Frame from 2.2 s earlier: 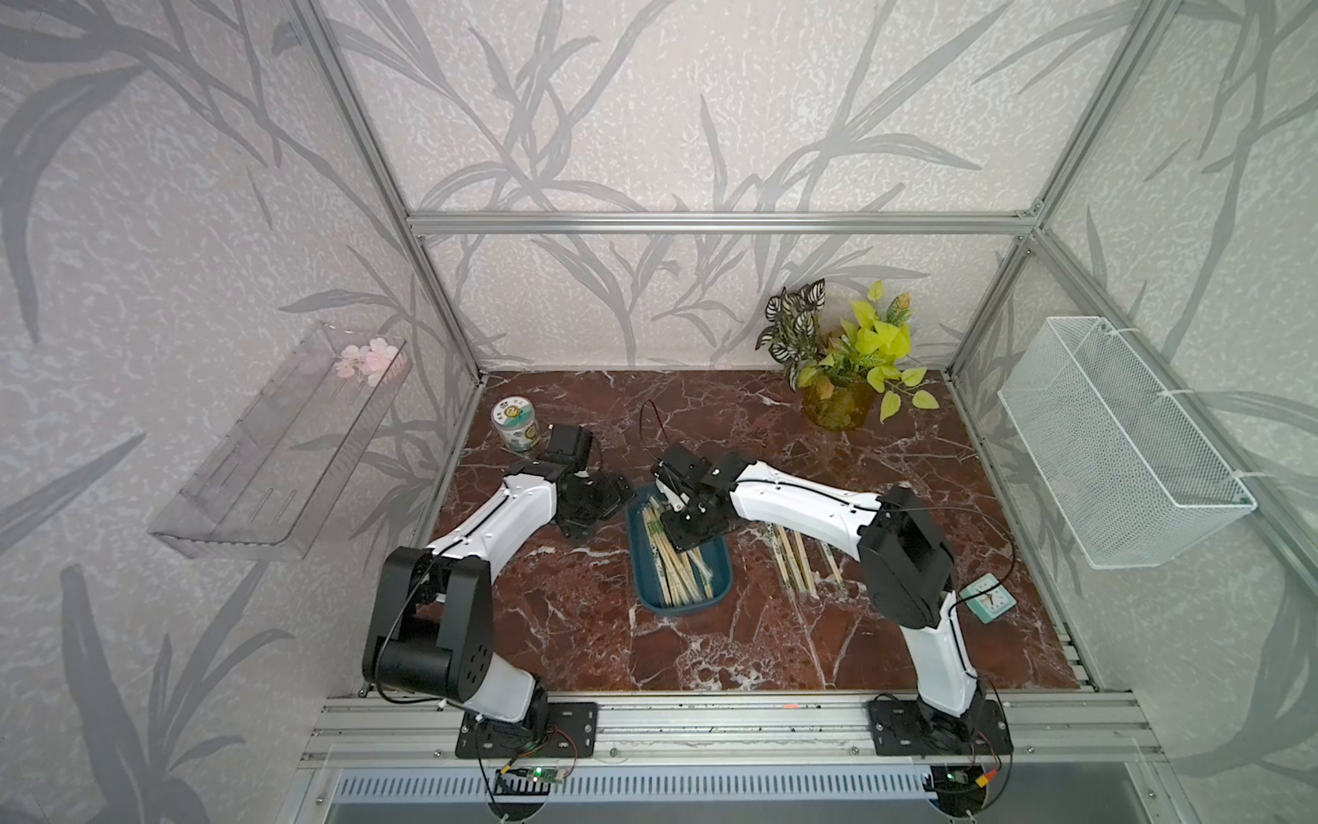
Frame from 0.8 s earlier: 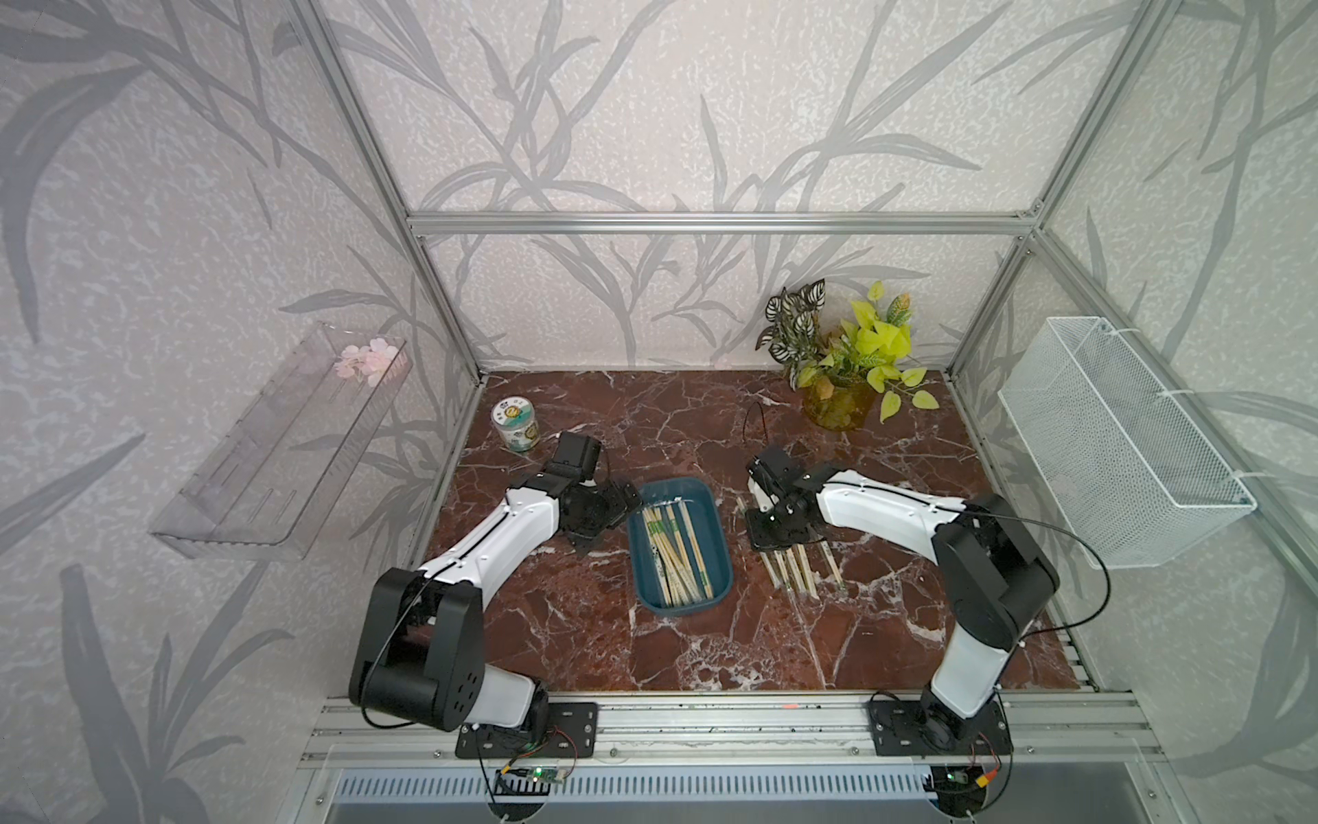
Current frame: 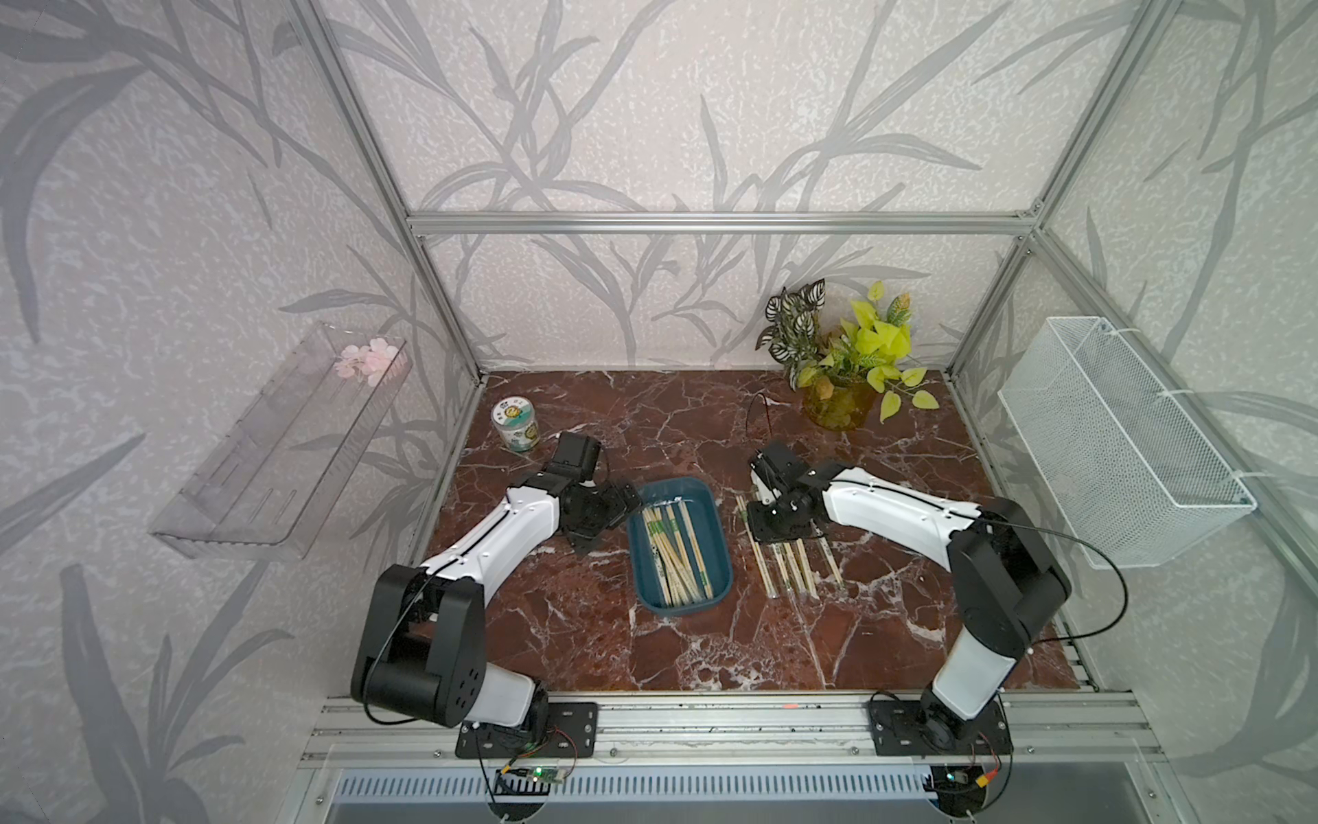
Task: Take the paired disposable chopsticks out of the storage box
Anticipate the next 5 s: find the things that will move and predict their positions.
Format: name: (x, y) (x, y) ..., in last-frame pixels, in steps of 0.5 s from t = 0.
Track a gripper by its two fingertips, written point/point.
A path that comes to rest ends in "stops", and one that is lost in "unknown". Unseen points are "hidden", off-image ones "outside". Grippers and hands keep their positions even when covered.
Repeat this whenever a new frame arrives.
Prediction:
wrapped chopstick pair: (694, 548) (694, 548) (694, 548) (692, 548) (691, 548) (694, 547) (692, 543) (696, 528) (708, 504) (758, 514) (755, 541)
robot's right gripper: (752, 537)/(764, 536) (692, 505)/(704, 502) (680, 536)/(691, 531) (684, 541)/(695, 536) (683, 536)/(690, 533) (684, 533)/(688, 532) (684, 527)/(686, 526) (682, 511)/(685, 510) (698, 480)/(701, 480) (752, 491)/(754, 491) (752, 527)/(755, 527)

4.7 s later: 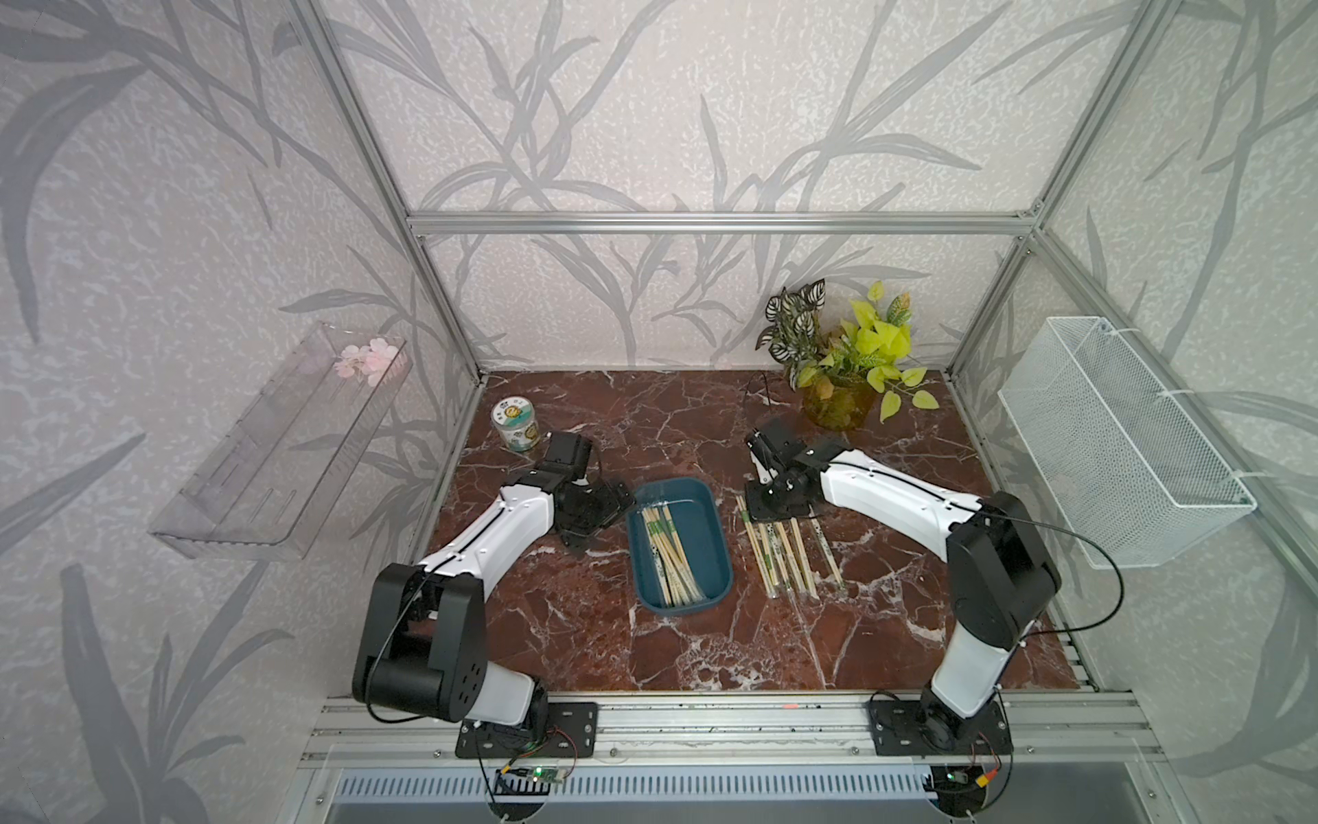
wrapped chopstick pair: (760, 534) (752, 546) (748, 554) stops
robot's right gripper: (757, 513)/(760, 513) (745, 531)/(748, 531) (737, 537)/(748, 535) (732, 547)/(746, 545) (715, 556)/(729, 552) (714, 522)/(729, 519) (685, 499)/(700, 496) (667, 527)/(681, 522) (668, 546)/(681, 541) stops

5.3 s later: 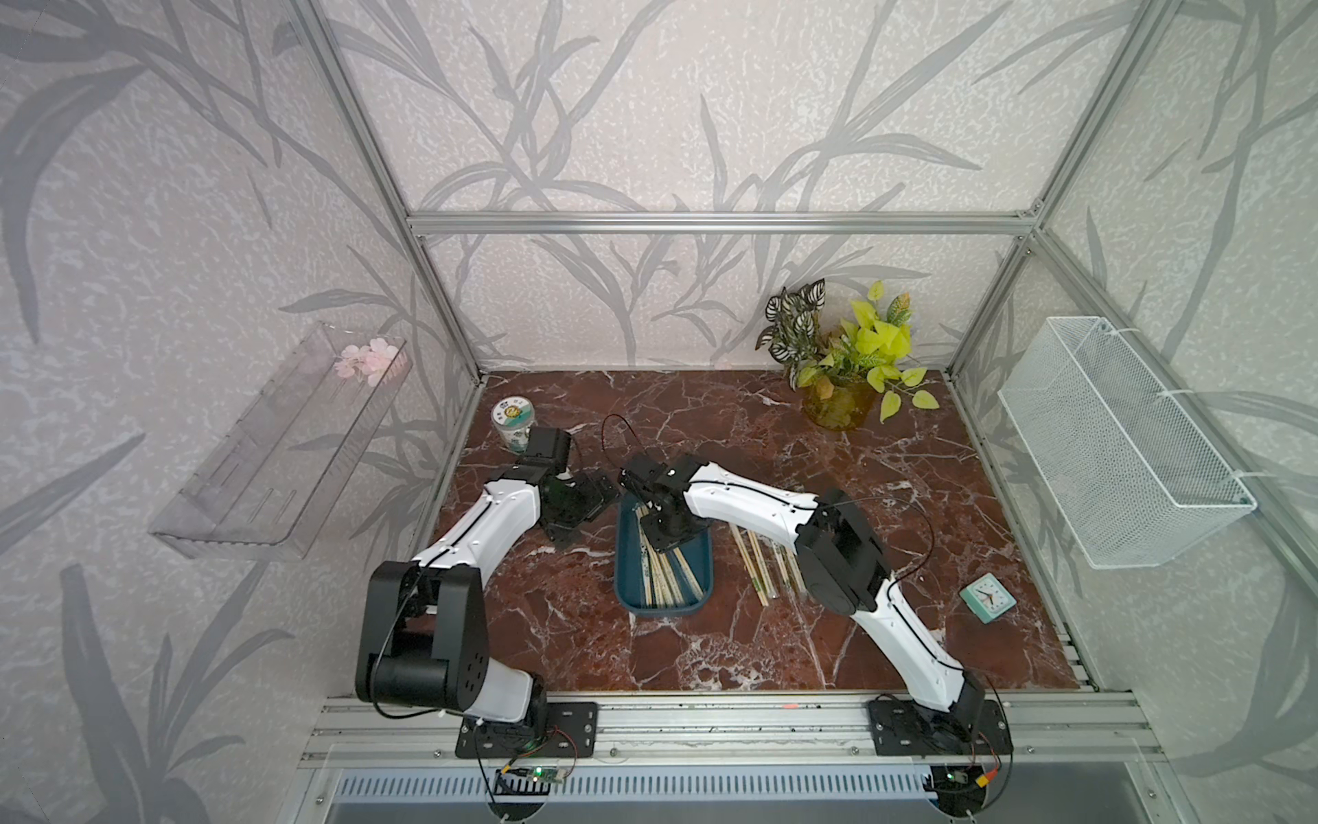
wrapped chopstick pair: (678, 550) (678, 548) (688, 529) (717, 511) (731, 542) (731, 556) stops
robot's right gripper: (668, 543)/(673, 540) (669, 540)/(672, 538) (668, 511)/(671, 510) (718, 487)/(721, 486) (730, 530)/(733, 530) (722, 540)/(727, 540) (719, 538)/(730, 537) (709, 512)/(721, 510) (668, 501)/(681, 497) (650, 527)/(664, 522) (651, 542)/(665, 536)

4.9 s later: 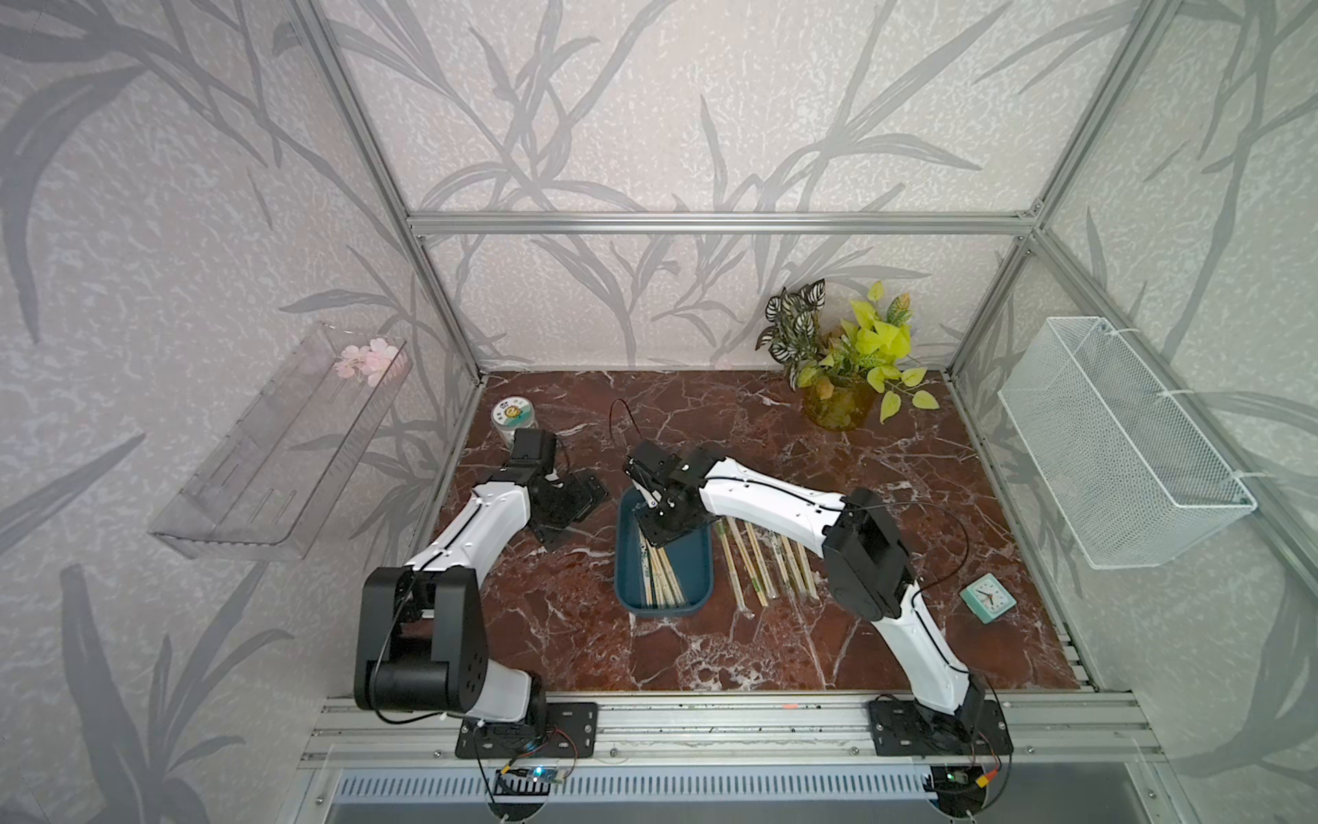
wrapped chopstick pair: (663, 554) (663, 554) (665, 554) (669, 551) (673, 549) (680, 535) (696, 518) (713, 501) (722, 527) (718, 547) (715, 557)
robot's right gripper: (650, 540)/(664, 534) (652, 546)/(666, 539) (658, 554)/(671, 547) (661, 551)/(666, 548) (664, 543)/(669, 541) (667, 533)/(672, 531) (676, 502)/(678, 501) (707, 487)/(709, 487) (726, 521)/(728, 521) (715, 535)/(718, 535) (705, 542)/(719, 542)

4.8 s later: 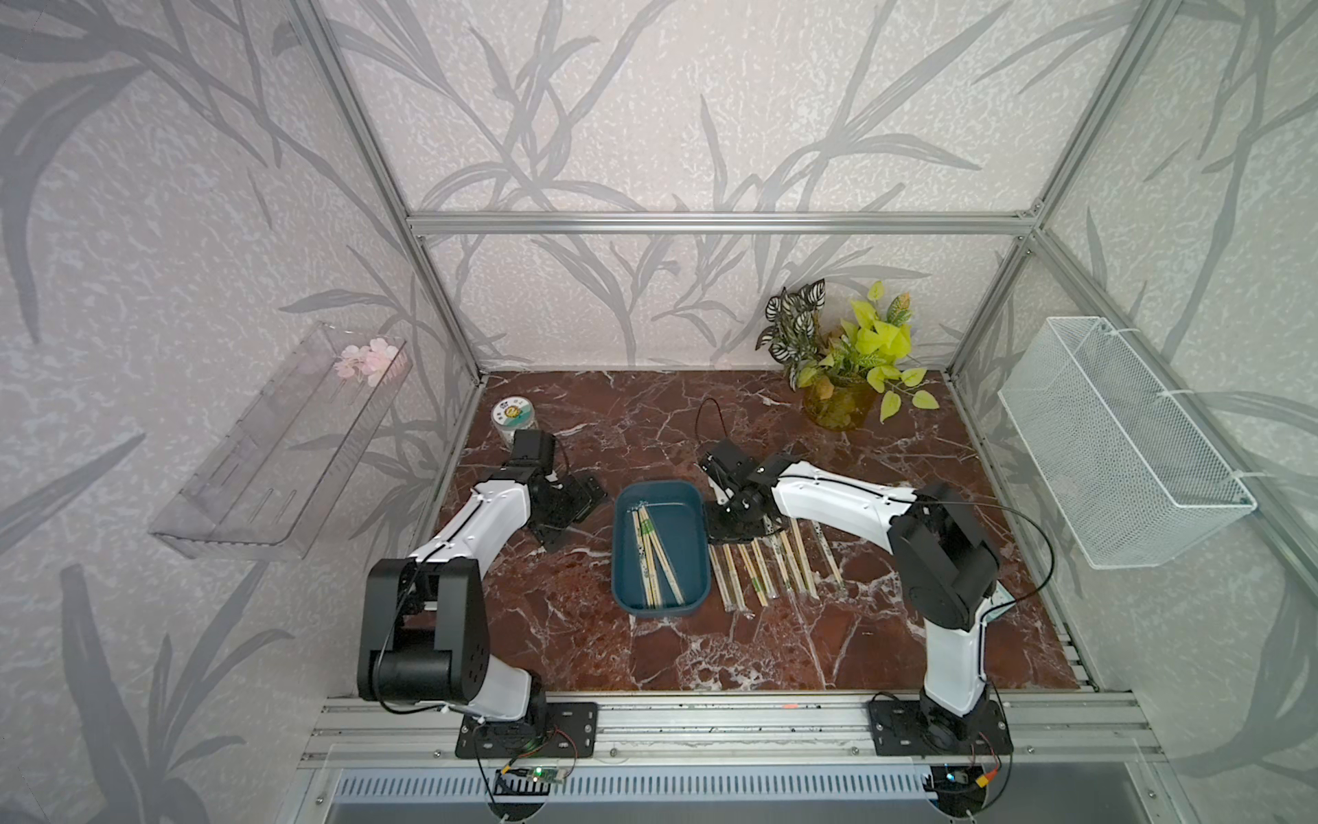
wrapped chopstick pair: (661, 552) (653, 554) (647, 556) (647, 556) (647, 556) (647, 556) (647, 555) (651, 552) (653, 547) (655, 527) (708, 531)
robot's right gripper: (707, 540)/(721, 540) (694, 554)/(708, 552) (687, 525)/(702, 522) (638, 516)/(654, 510) (636, 530)/(652, 523) (633, 541)/(649, 533) (637, 542)/(650, 535) (638, 539)/(642, 537) (640, 533)/(643, 531) (641, 499)/(644, 498) (704, 504)/(707, 504)

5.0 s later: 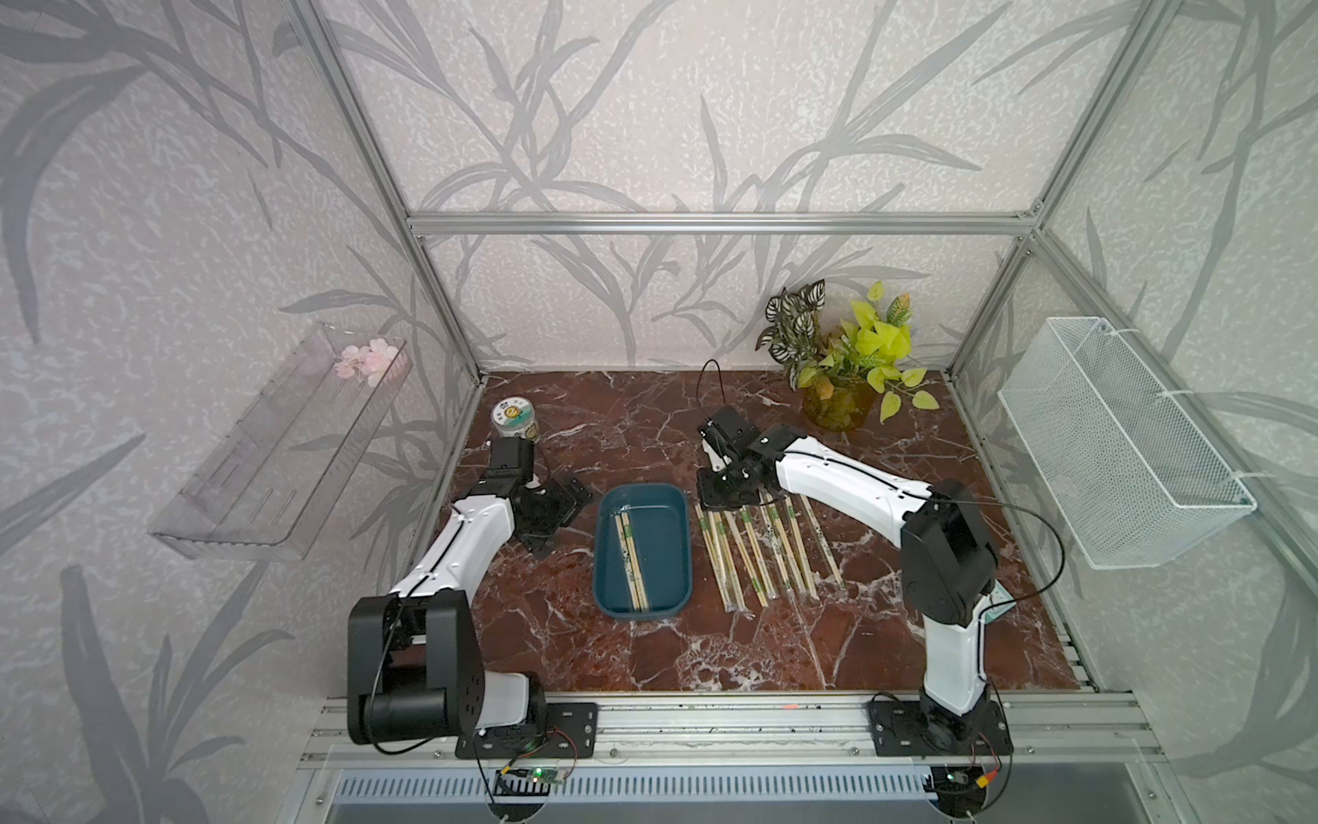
wrapped chopstick pair: (708, 531) (706, 556) (702, 564) stops
robot's right gripper: (704, 504)/(707, 504) (699, 530)/(702, 530) (693, 542)/(703, 542) (687, 552)/(701, 551) (691, 543)/(706, 541) (634, 505)/(650, 502) (613, 532)/(629, 526) (620, 546)/(635, 539) (620, 549)/(634, 542) stops

